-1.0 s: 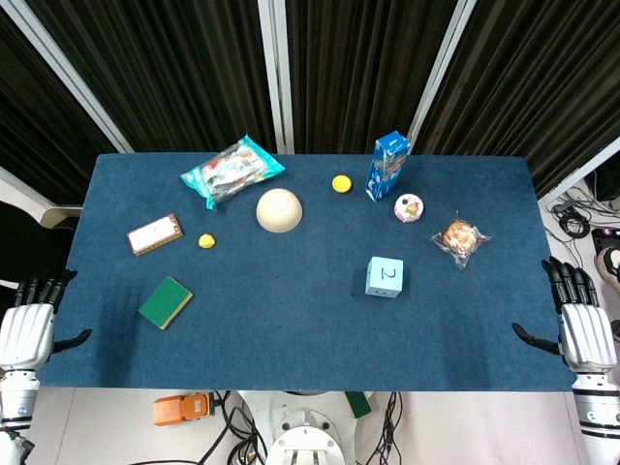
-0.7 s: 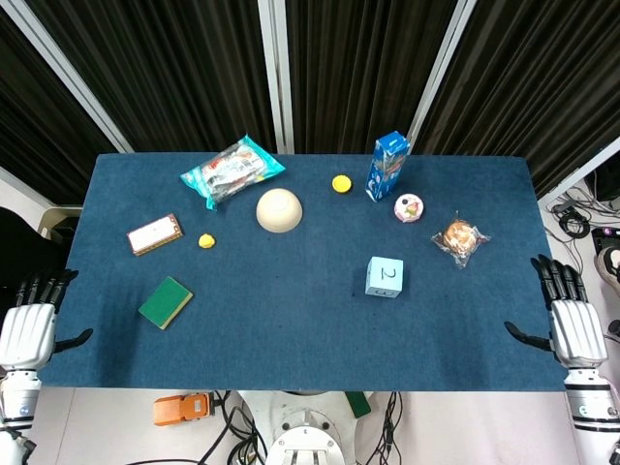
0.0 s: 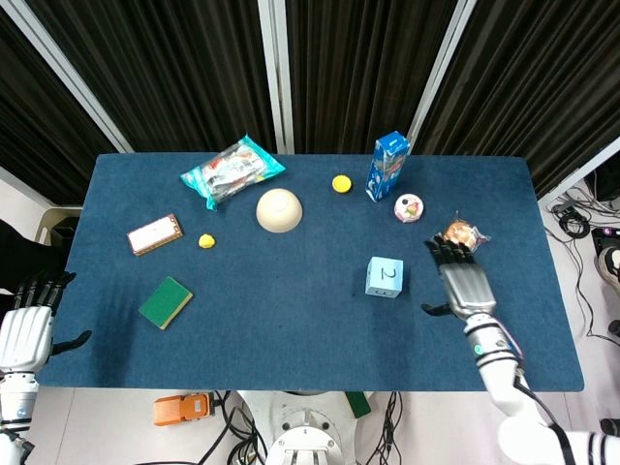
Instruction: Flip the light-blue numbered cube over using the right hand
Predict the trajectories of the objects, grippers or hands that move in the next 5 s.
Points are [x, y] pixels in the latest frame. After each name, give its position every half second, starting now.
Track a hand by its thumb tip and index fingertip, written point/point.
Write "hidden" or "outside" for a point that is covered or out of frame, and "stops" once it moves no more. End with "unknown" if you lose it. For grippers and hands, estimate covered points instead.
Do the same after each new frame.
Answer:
light-blue numbered cube: [385, 277] [385, 277] [385, 277] [377, 268] [368, 270] [379, 274] [388, 274] [389, 274] [389, 274] [386, 273] [379, 263]
left robot hand: [91, 331]/[76, 273] [90, 334]/[76, 277] [90, 336]/[76, 279] [85, 339]/[70, 283] [90, 339]/[76, 282] [92, 337]/[77, 280] [90, 336]/[75, 279] [87, 337]/[73, 280] [85, 338]/[71, 281] [81, 340]/[66, 283] [89, 338]/[75, 281]
right robot hand: [421, 306]/[426, 241] [376, 300]/[375, 239] [376, 295]/[376, 245] [365, 285]/[366, 243] [362, 286]/[365, 248] [379, 289]/[380, 250] [391, 299]/[389, 244] [405, 297]/[390, 238] [393, 296]/[374, 240] [383, 291]/[375, 250] [373, 278]/[380, 238]

